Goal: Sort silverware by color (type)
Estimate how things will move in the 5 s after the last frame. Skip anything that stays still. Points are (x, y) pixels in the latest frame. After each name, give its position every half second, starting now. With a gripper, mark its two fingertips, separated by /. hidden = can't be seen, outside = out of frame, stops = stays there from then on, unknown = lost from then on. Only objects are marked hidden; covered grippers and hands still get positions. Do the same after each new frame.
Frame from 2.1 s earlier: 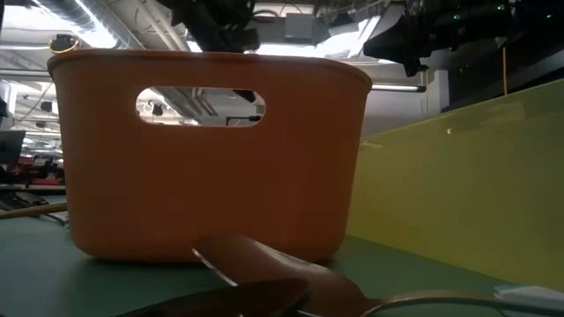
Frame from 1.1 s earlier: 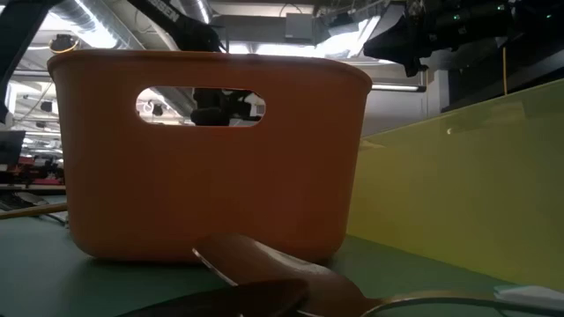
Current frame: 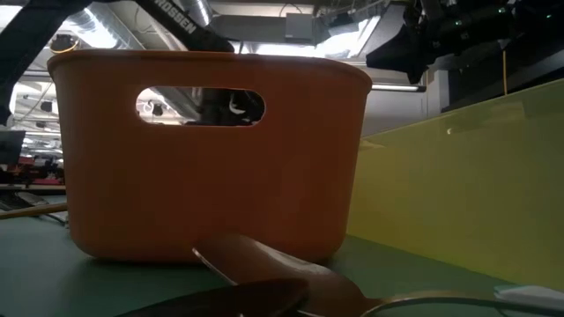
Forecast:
left gripper: (204, 204)/(241, 203) (207, 212)/(241, 210) (211, 215)/(224, 214) (211, 216)/(220, 215) (219, 185)/(226, 185) (252, 137)/(259, 136) (291, 86)/(298, 84) (322, 53)/(329, 50) (317, 90)/(324, 87) (310, 130)/(317, 128) (301, 161)/(308, 159)

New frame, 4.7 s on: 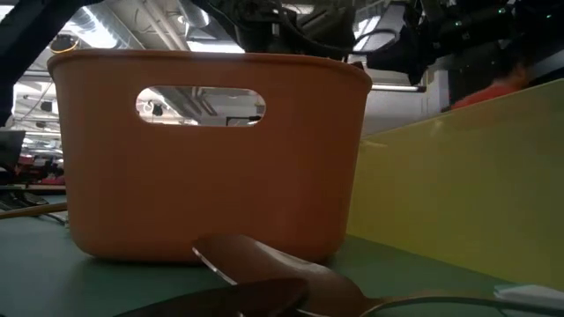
left gripper: (304, 151)/(311, 150) (300, 161)/(308, 160) (293, 163)/(316, 159) (296, 142)/(326, 137) (309, 105)/(335, 102) (305, 61)/(322, 58) (259, 27)/(269, 24) (220, 40)/(231, 37) (201, 67)/(216, 66) (192, 76)/(210, 74) (192, 76)/(210, 74)
right gripper: (367, 66)/(368, 57) (367, 66)/(368, 57) (367, 66)/(368, 57) (367, 66)/(368, 57) (367, 65)/(368, 57) (371, 49)/(373, 41) (410, 38)/(416, 33) (457, 29)/(466, 27) (484, 19)/(499, 21) (490, 18)/(513, 25) outside

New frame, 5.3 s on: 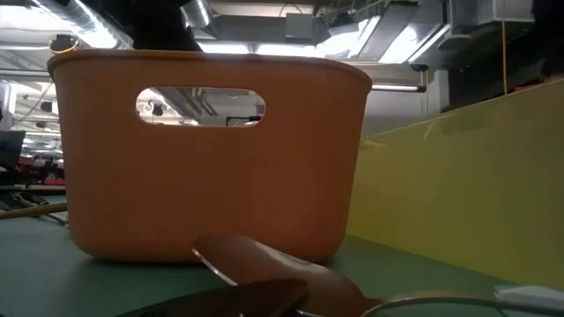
right gripper: outside outside (505, 149)/(544, 151) (487, 203)/(531, 207) (483, 216)/(527, 220) (481, 219)/(525, 223) (482, 217)/(525, 222) (485, 227)/(514, 230) (492, 232)/(503, 234) (496, 214)/(506, 216) (500, 196)/(509, 198)

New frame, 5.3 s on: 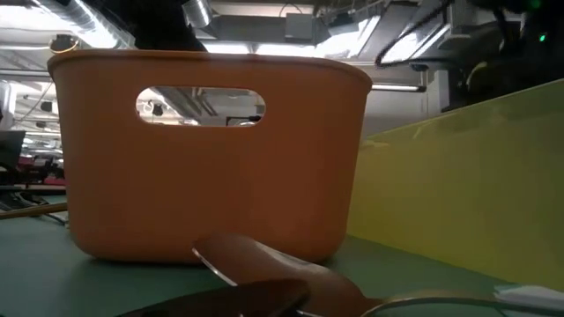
white plastic utensil: hidden hidden hidden (425, 74) (420, 119) (418, 147) (418, 147) hidden hidden hidden hidden
left gripper: (197, 74)/(215, 72) (197, 74)/(215, 72) (197, 74)/(215, 72) (197, 74)/(215, 72) (197, 74)/(215, 72) (197, 74)/(215, 72) (197, 74)/(215, 72) (186, 76)/(205, 74) (157, 80)/(181, 78) (128, 85)/(157, 83) (58, 81)/(93, 81)
right gripper: (502, 185)/(511, 187) (476, 154)/(489, 159) (451, 124)/(466, 131) (425, 93)/(444, 103) (424, 136)/(440, 144) (423, 162)/(437, 169) (417, 160)/(444, 170) (409, 147)/(453, 161) (410, 123)/(448, 137) (411, 99)/(442, 113) (420, 60)/(451, 77)

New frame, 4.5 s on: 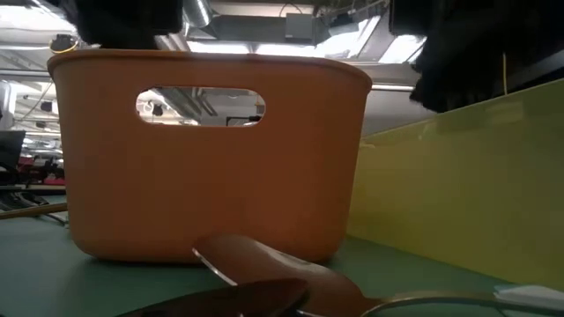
copper-colored utensil: (35, 210) (35, 210) (35, 210) (35, 210) (35, 210) (35, 210) (35, 210) (35, 210) (35, 212) (33, 151) (63, 77)
left gripper: (128, 85)/(157, 83) (58, 81)/(93, 81) (9, 70)/(42, 72) (8, 129)/(36, 127) (7, 188)/(31, 181) (10, 212)/(35, 202) (13, 215)/(46, 203) (12, 223)/(42, 213) (16, 230)/(35, 223) (18, 170)/(35, 166) (54, 97)/(72, 93)
right gripper: (411, 99)/(442, 113) (420, 60)/(451, 77) (426, 28)/(440, 43) (422, 30)/(440, 45) (418, 33)/(440, 48) stops

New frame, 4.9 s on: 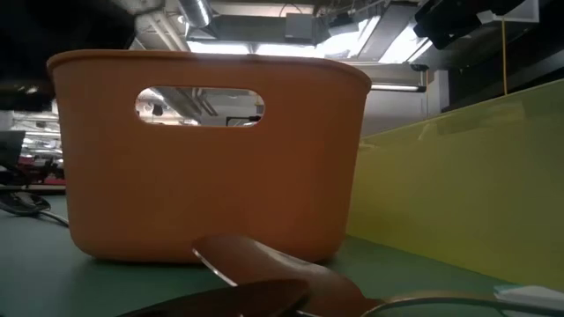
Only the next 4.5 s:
copper-colored utensil: (31, 89) (192, 29) (270, 39) (307, 60) (345, 81) hidden hidden hidden hidden hidden
left gripper: (18, 111)/(37, 107) (199, 41)/(214, 35) (268, 28)/(280, 19) (298, 64)/(308, 58) (328, 100)/(336, 96) (334, 119)/(346, 115) (324, 127)/(343, 122) (314, 136)/(340, 129) (314, 136)/(340, 129) (319, 125)/(344, 118)
right gripper: (416, 33)/(440, 48) (416, 33)/(440, 48) (406, 26)/(439, 41) (404, 20)/(445, 30) (401, 13)/(452, 20) (400, 11)/(455, 16) stops

